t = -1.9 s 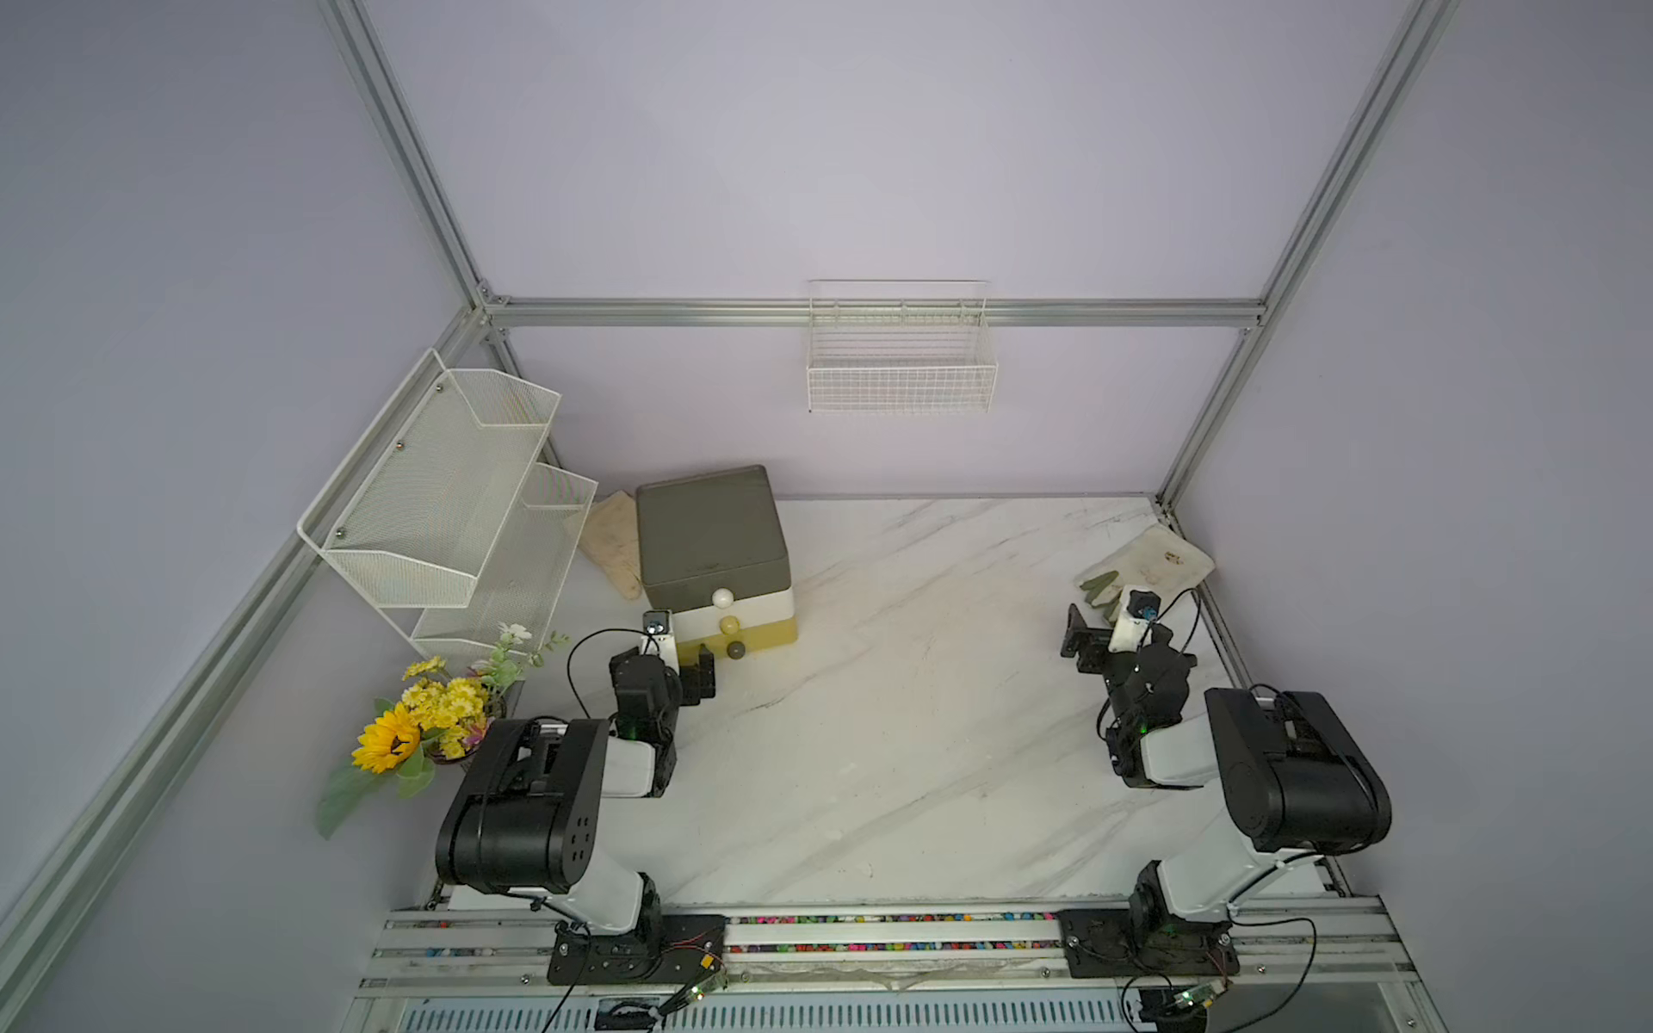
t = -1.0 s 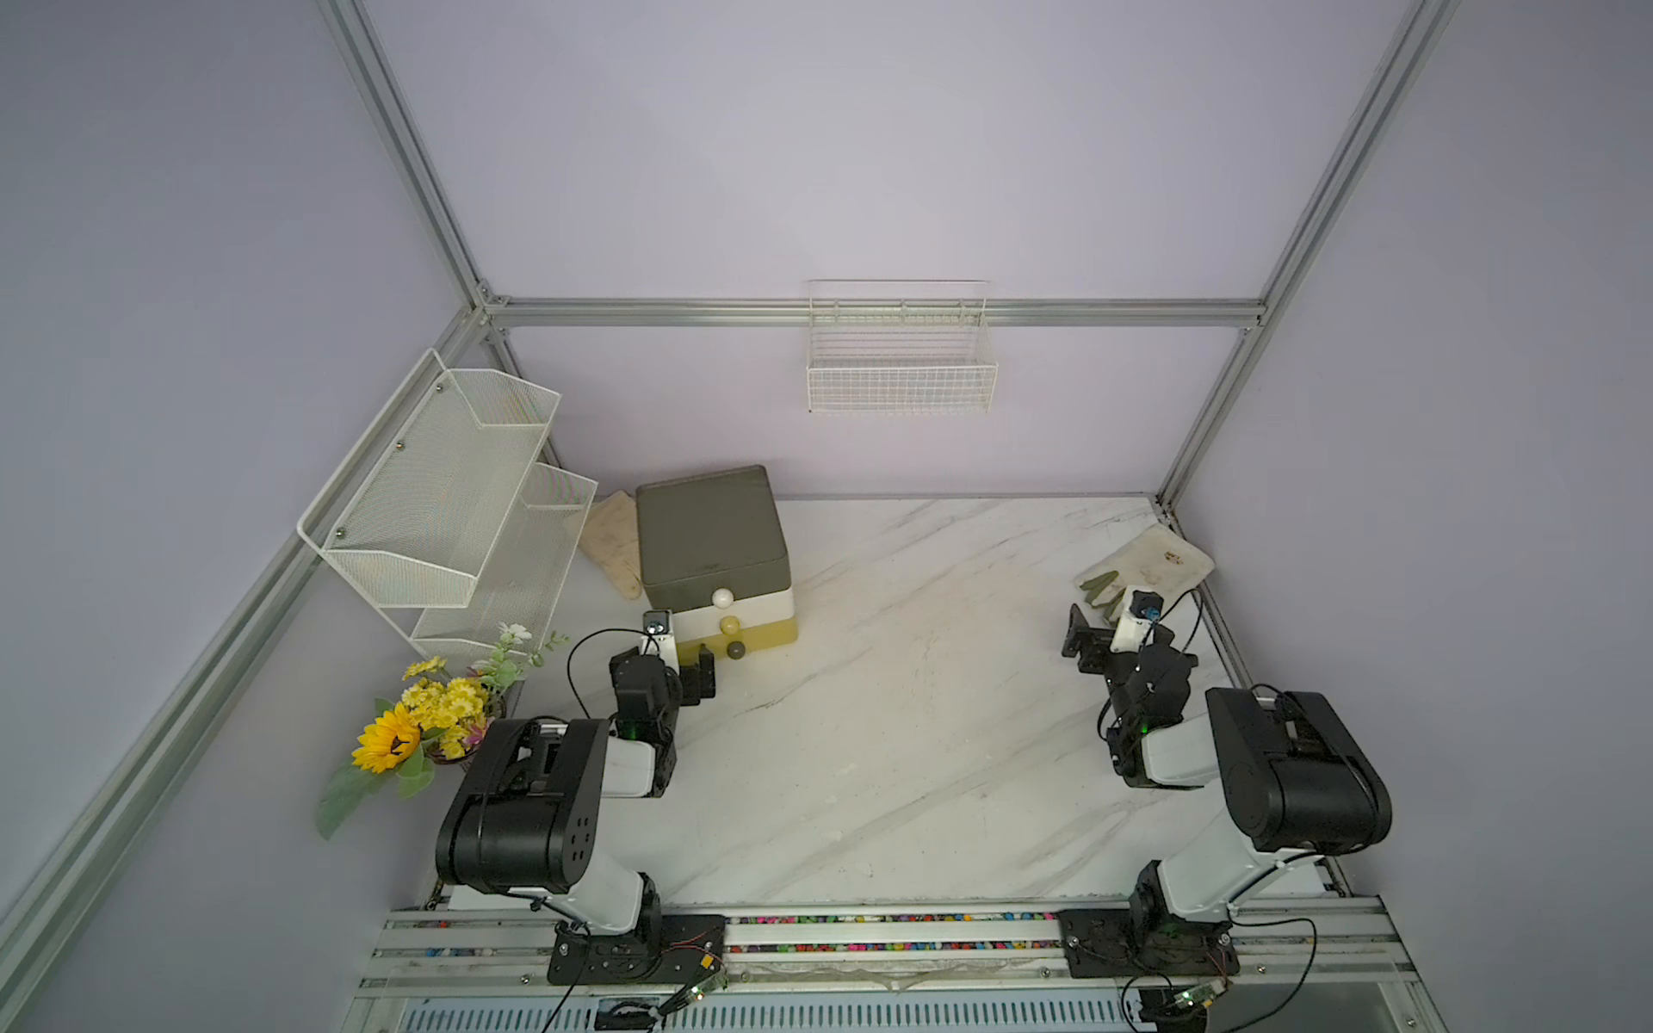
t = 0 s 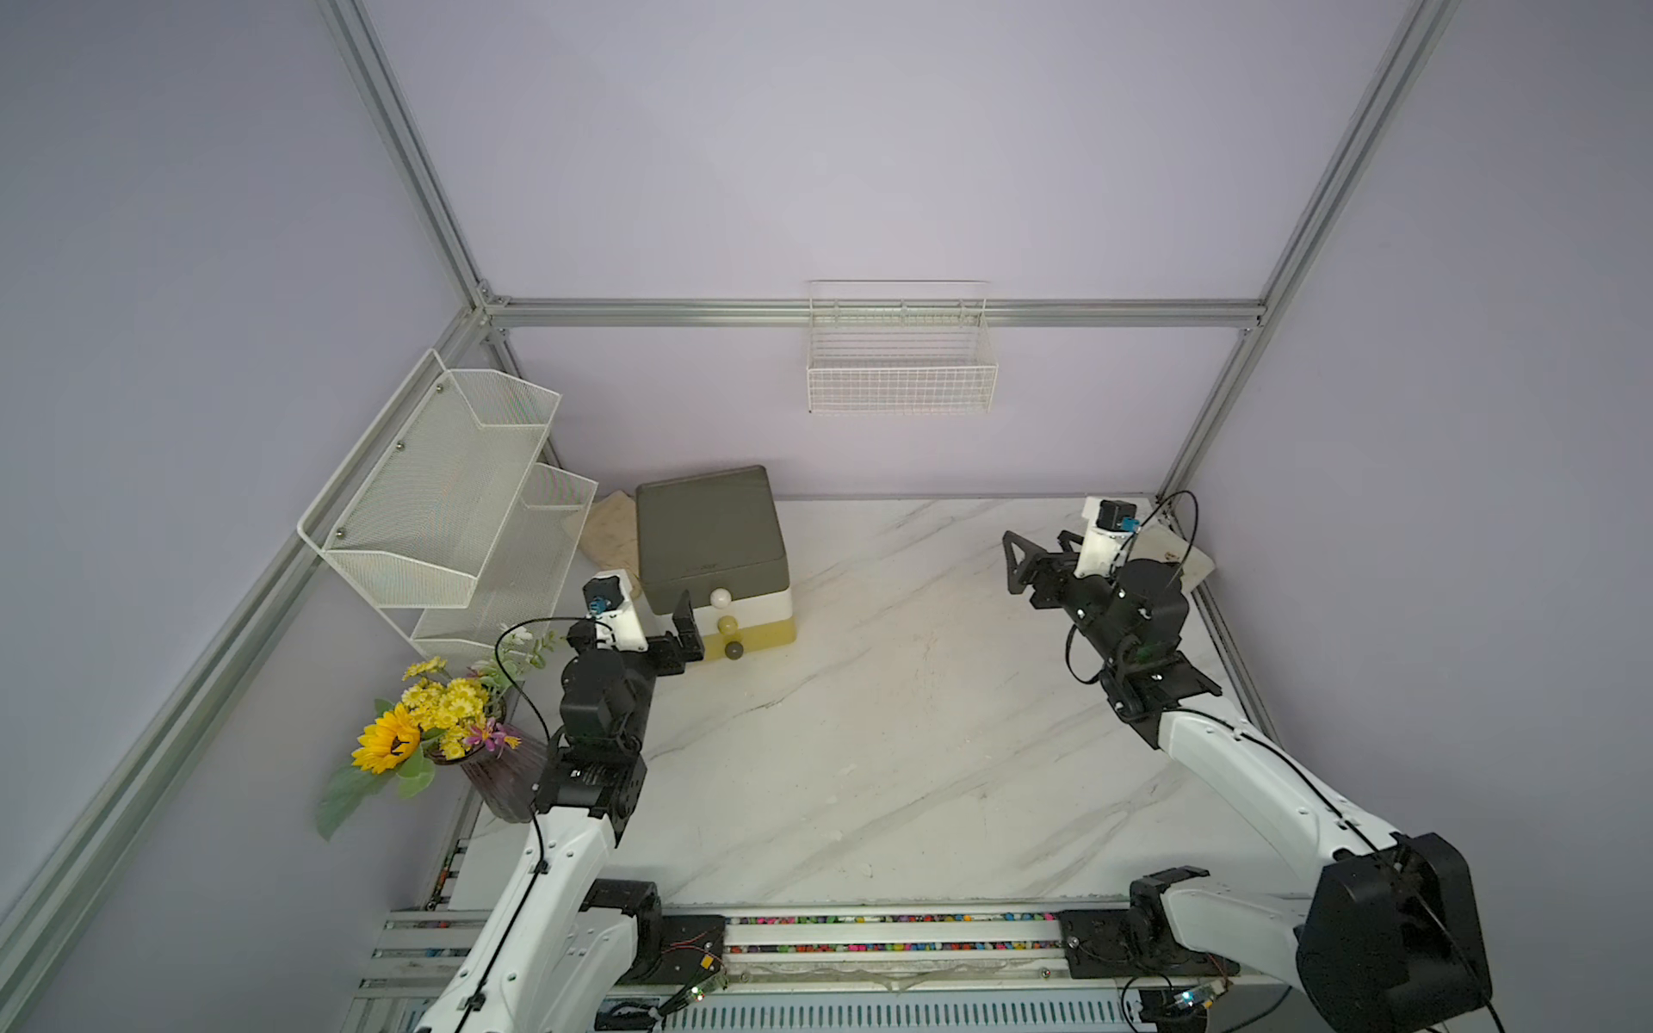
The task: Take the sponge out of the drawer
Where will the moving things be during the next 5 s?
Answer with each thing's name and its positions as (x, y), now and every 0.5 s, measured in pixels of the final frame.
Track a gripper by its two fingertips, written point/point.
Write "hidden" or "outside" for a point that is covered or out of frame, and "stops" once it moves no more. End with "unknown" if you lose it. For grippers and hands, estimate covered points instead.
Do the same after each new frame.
small olive, white and yellow drawer cabinet: (715, 560) (715, 560) (715, 560) (715, 560) (715, 560) (715, 560) (718, 567) (739, 562) (798, 562) (887, 553) (913, 546)
olive drawer with white knob: (713, 547) (713, 547) (713, 547) (713, 547) (713, 547) (713, 547) (715, 552) (738, 546) (798, 547) (887, 537) (913, 530)
robot's left gripper: (613, 600)/(686, 592) (603, 517)/(682, 513) (624, 530)/(701, 535) (630, 536)/(706, 543) stops
robot's right gripper: (1000, 536)/(1053, 534) (839, 502)/(894, 494) (773, 464)/(815, 459) (768, 496)/(798, 492) (761, 517)/(785, 514) (765, 519)/(781, 516) (771, 517)/(775, 516) (803, 516)/(807, 516) (859, 521)/(862, 520) (963, 514)/(966, 514) (976, 509)/(979, 510)

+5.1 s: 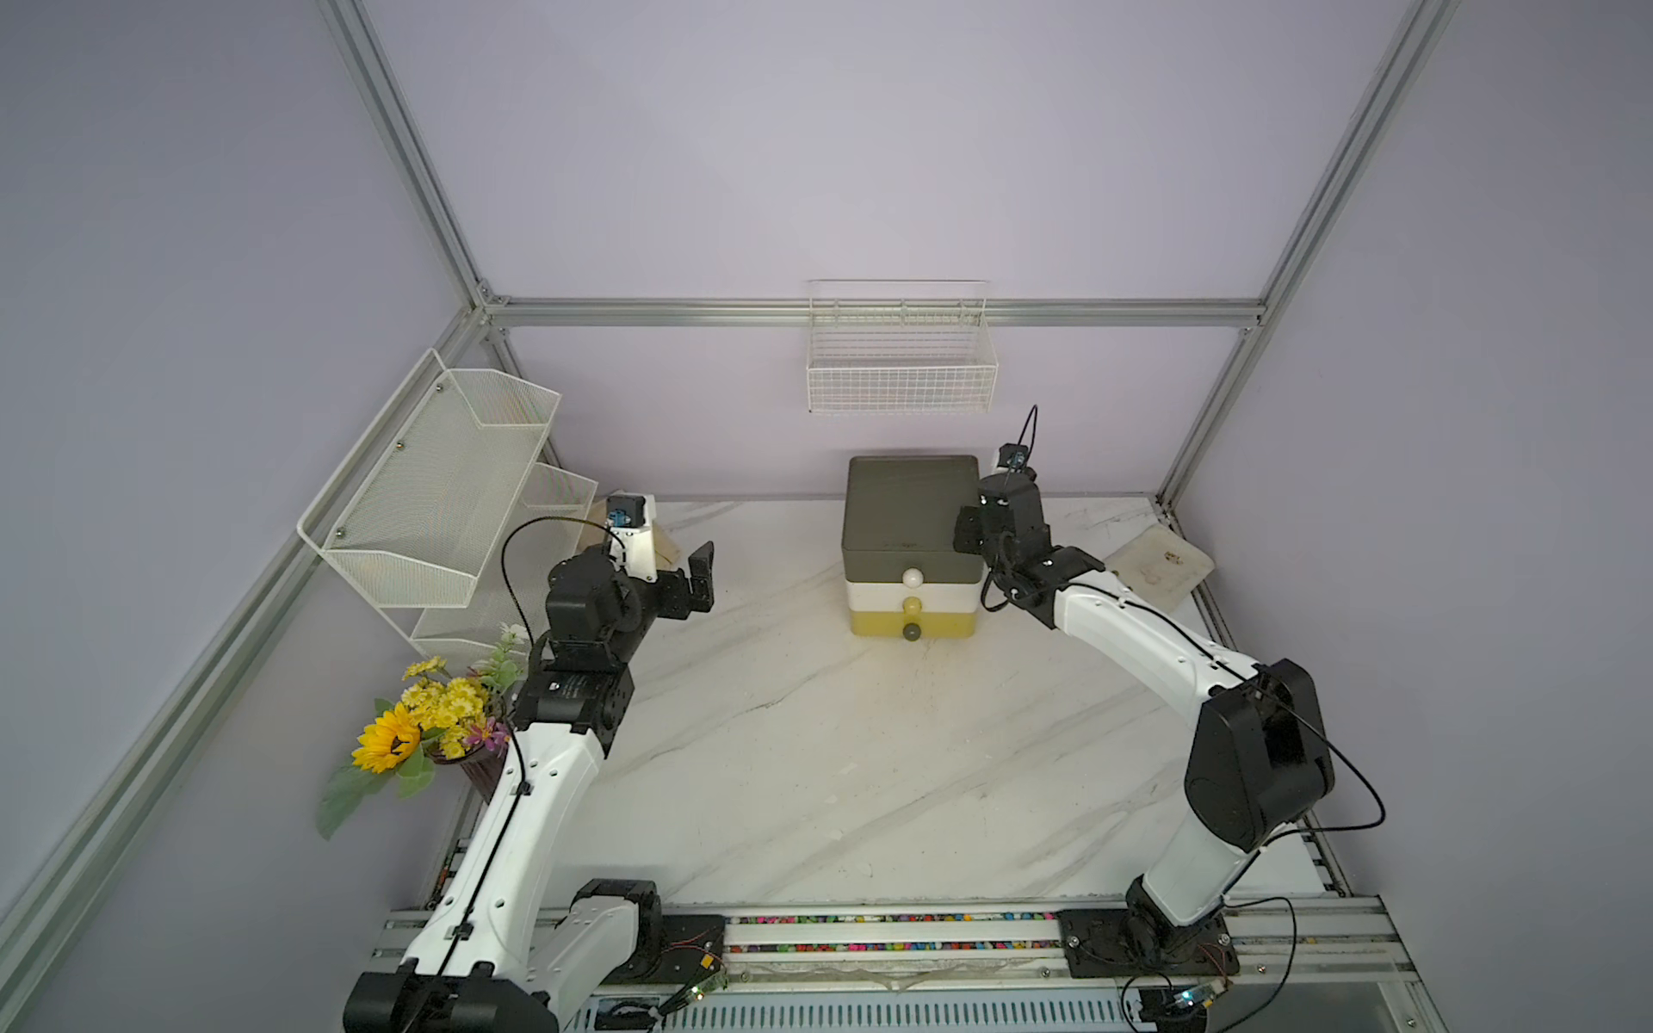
robot's left gripper: (638, 538)/(711, 546) (658, 535)/(727, 548) (670, 532)/(737, 547) (674, 532)/(739, 547) (676, 533)/(741, 549) (683, 535)/(748, 551) (762, 543)/(832, 565) (866, 571)/(932, 589) (882, 578)/(937, 591) (886, 579)/(933, 588) (894, 573)/(930, 579)
robot's right gripper: (975, 507)/(978, 507) (960, 502)/(962, 503) (951, 499)/(953, 500) (949, 498)/(950, 499) (956, 503)/(965, 508) (956, 485)/(990, 497) (1019, 538)/(1064, 550) (1046, 595)/(1089, 609) (1046, 612)/(1088, 626) stops

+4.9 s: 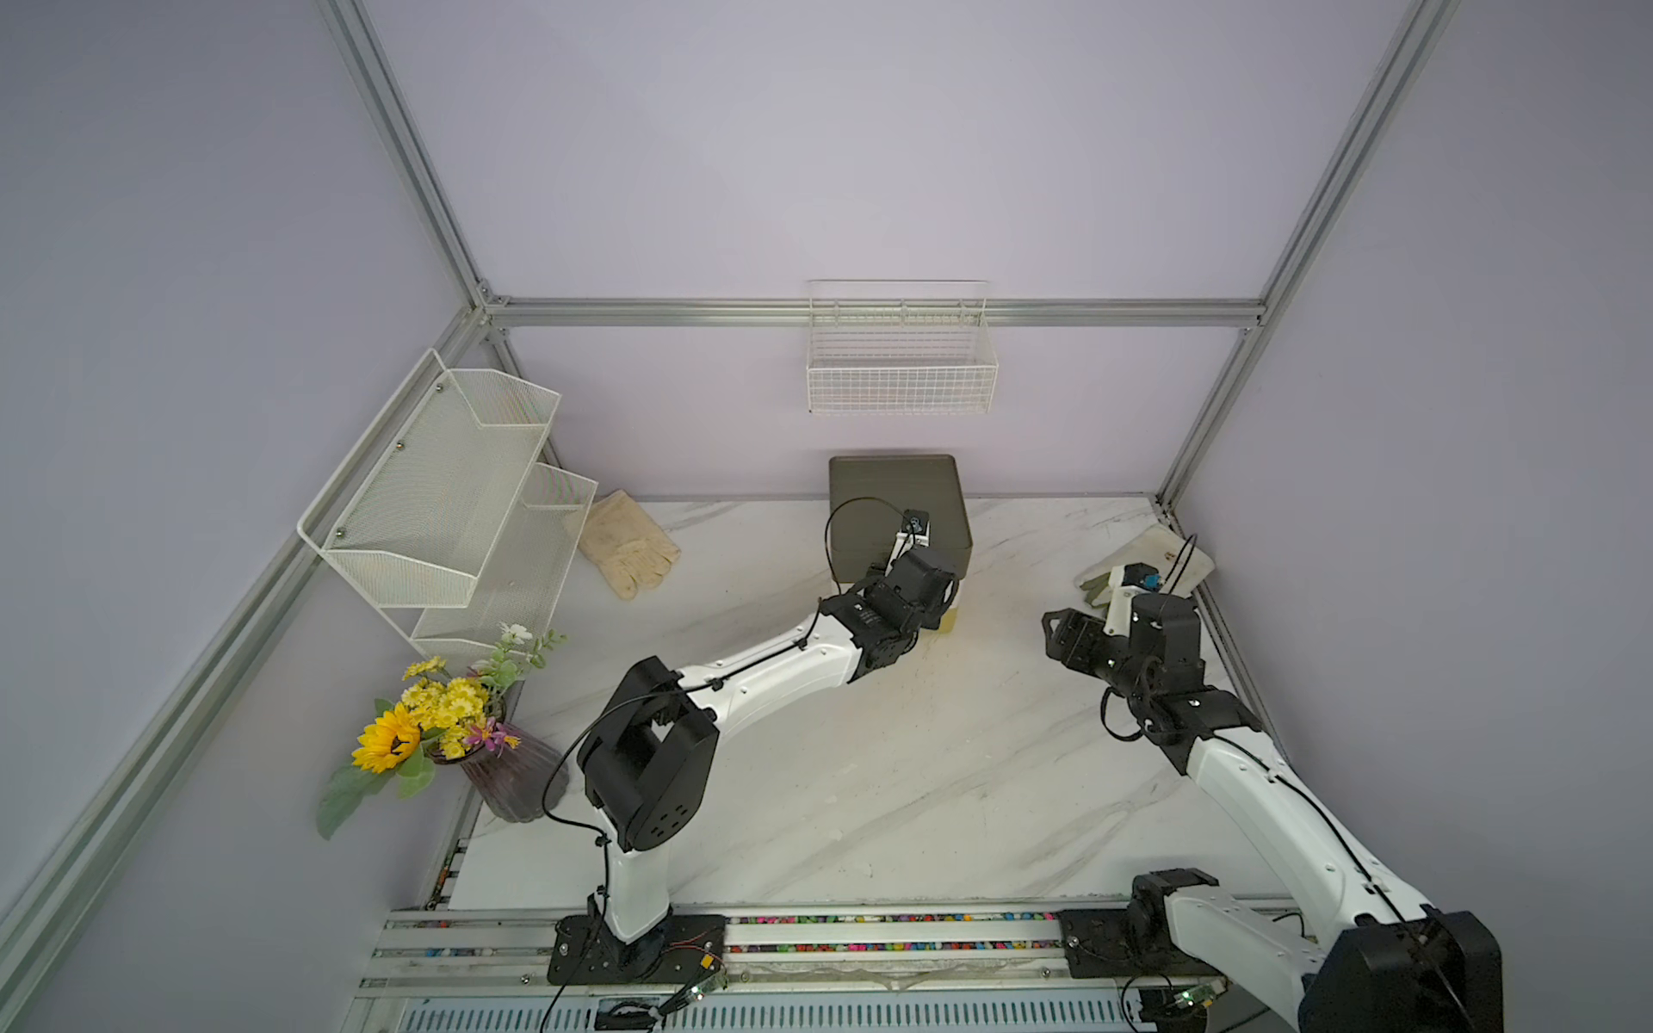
olive drawer with white knob: (899, 529) (899, 529) (899, 529) (903, 555) (906, 584) (907, 609) stops
green and yellow sponge: hidden hidden hidden (896, 563) (896, 577) (896, 594) (896, 597) (896, 597) (896, 597) hidden hidden
green and yellow sponge: hidden hidden hidden (894, 568) (894, 584) (894, 602) (894, 604) (894, 604) hidden hidden hidden
robot's left gripper: (893, 572)/(932, 579) (898, 573)/(916, 576) (898, 576)/(917, 579) (903, 605)/(922, 609) (904, 642)/(923, 646) (905, 666)/(925, 670) (904, 670)/(925, 674) (894, 671)/(941, 682) (875, 619)/(954, 648) (880, 581)/(955, 604) (880, 589)/(949, 602)

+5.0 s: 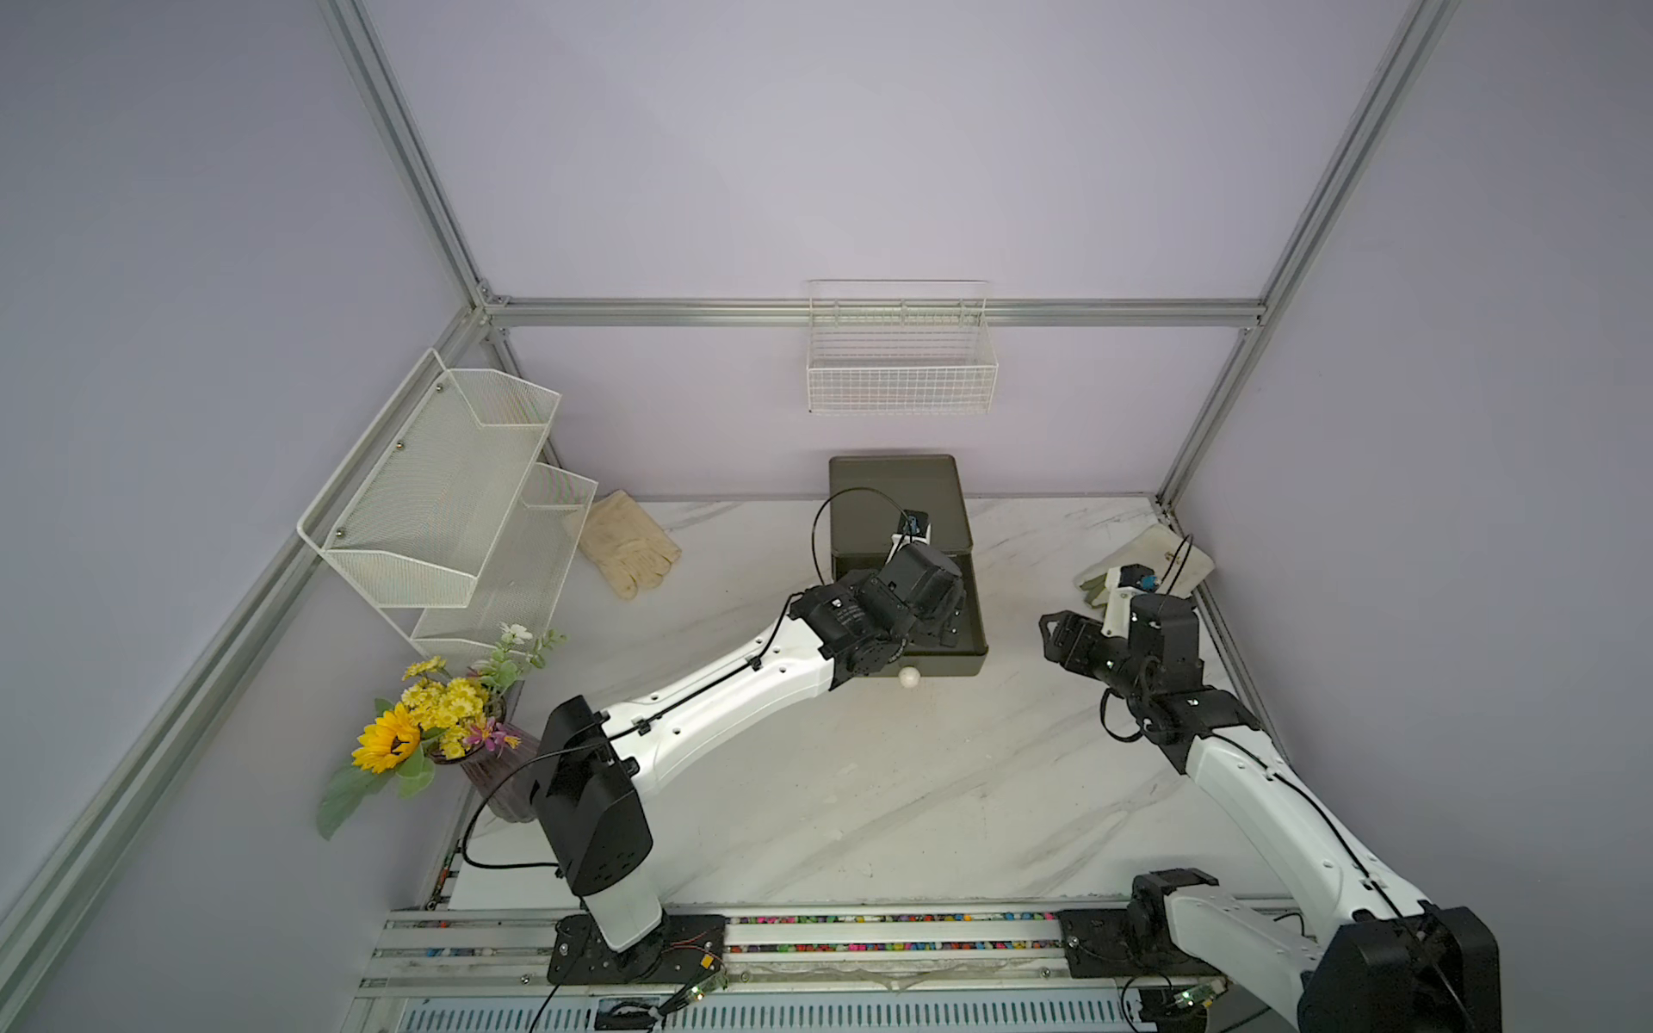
robot's left gripper: (880, 589)/(949, 602) (873, 593)/(939, 593) (873, 600)/(933, 600) (877, 602)/(925, 602) (875, 601)/(920, 601) (877, 592)/(923, 592) (818, 594)/(866, 595) (737, 600)/(781, 599) (694, 619)/(733, 617) (681, 644)/(719, 642) (679, 659)/(718, 656)

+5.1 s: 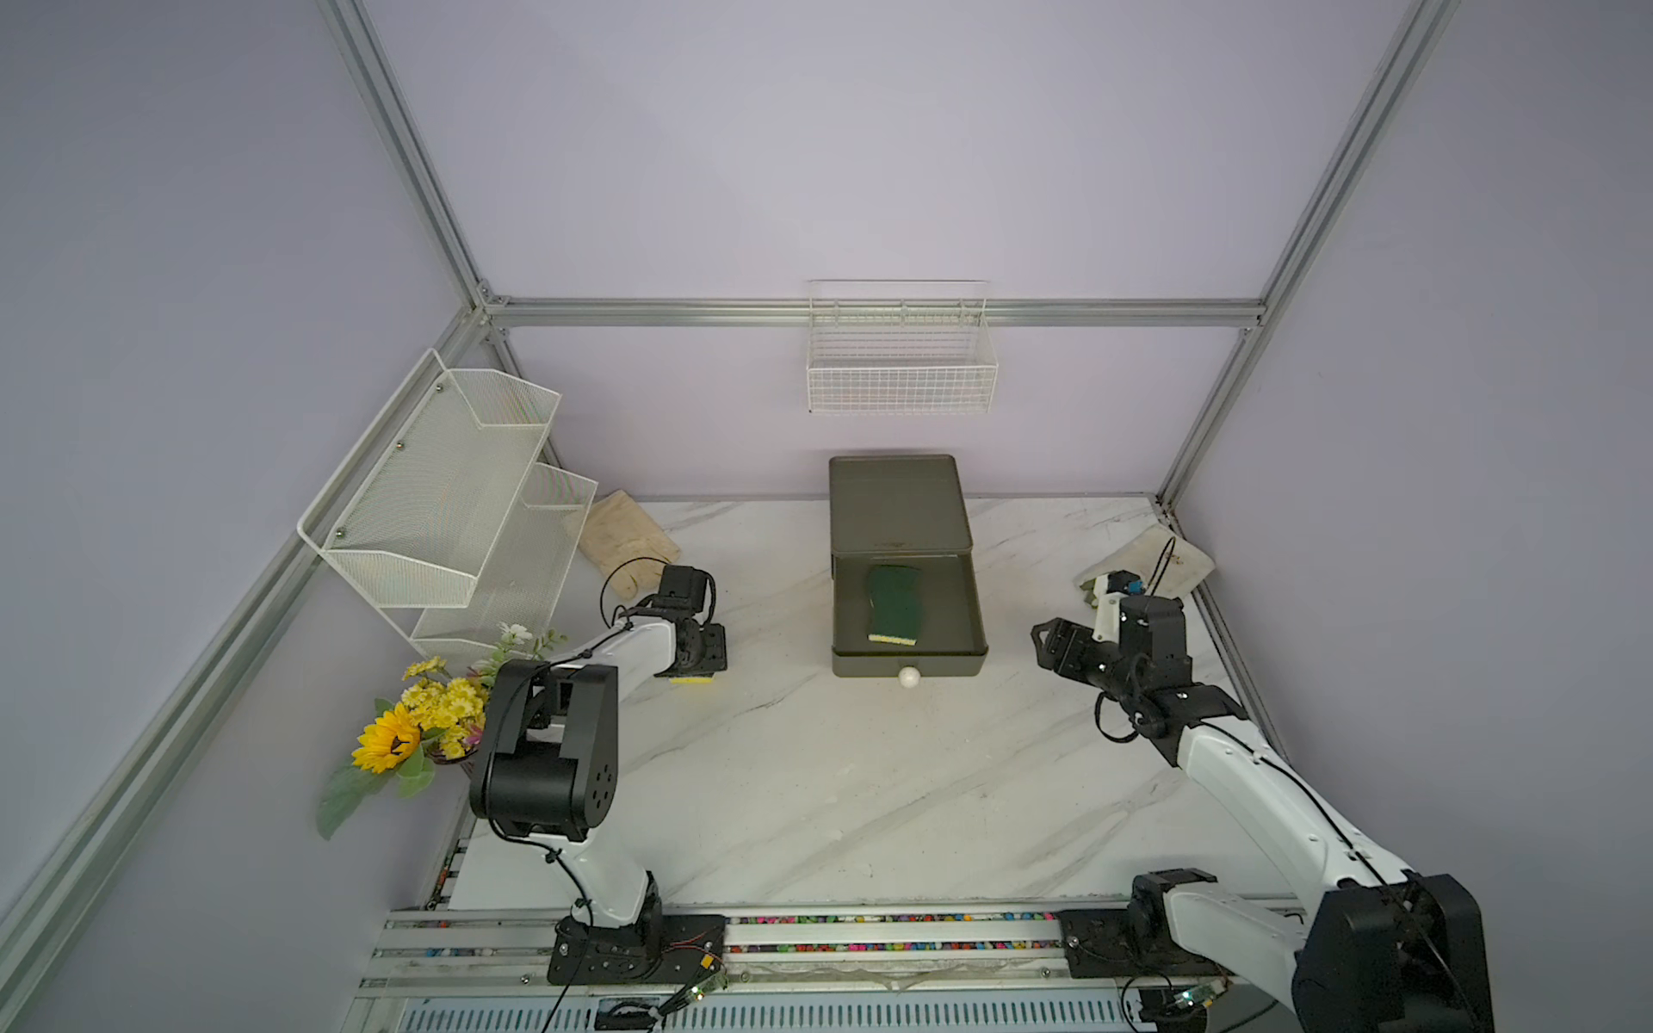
robot's left gripper: (678, 658)/(717, 654) (675, 666)/(719, 661) (665, 651)/(726, 643) (676, 600)/(742, 589) (768, 571)/(840, 573) (862, 582)/(934, 591) (880, 585)/(949, 586) (873, 602)/(937, 597) (875, 611)/(930, 607) stops

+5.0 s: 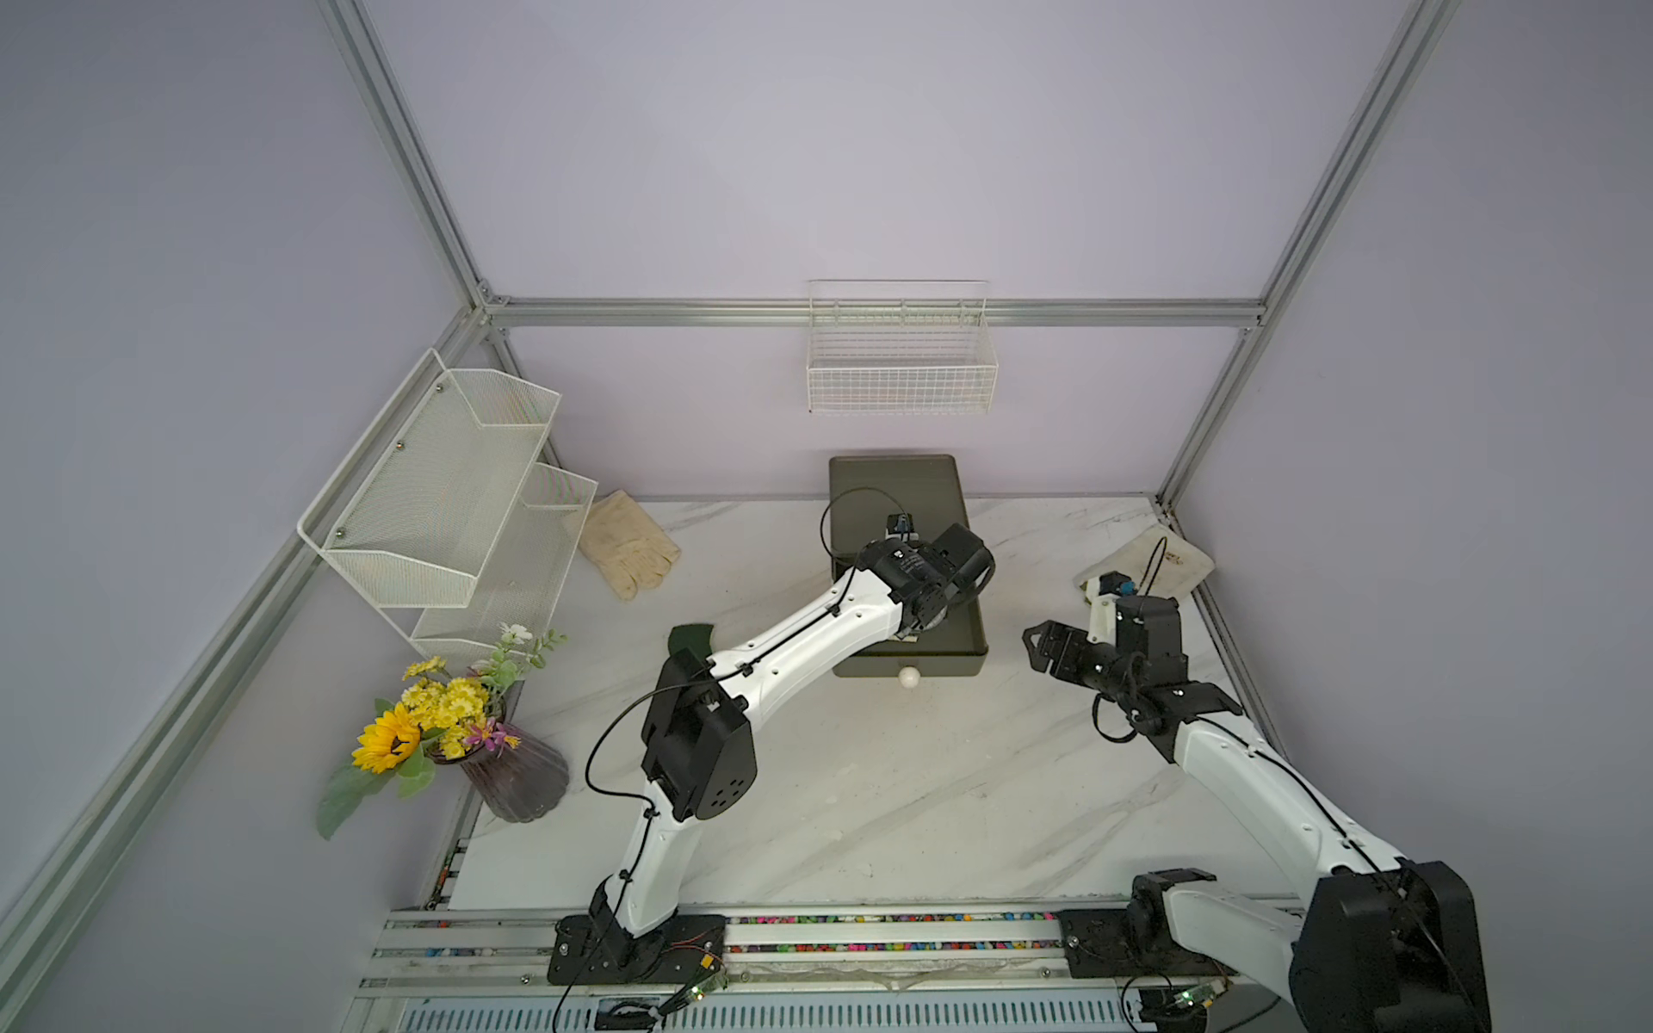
green and yellow sponge: (894, 602) hidden hidden hidden hidden (685, 741) (683, 748) (682, 764) stops
robot's left gripper: (881, 608)/(917, 606) (878, 596)/(915, 594) (852, 601)/(892, 600) (745, 654)/(786, 654) (682, 724)/(721, 719) (663, 748)/(702, 740) (662, 756)/(701, 747) (661, 777)/(705, 766) (655, 753)/(724, 732) (720, 742)/(789, 729) (724, 769)/(791, 756)

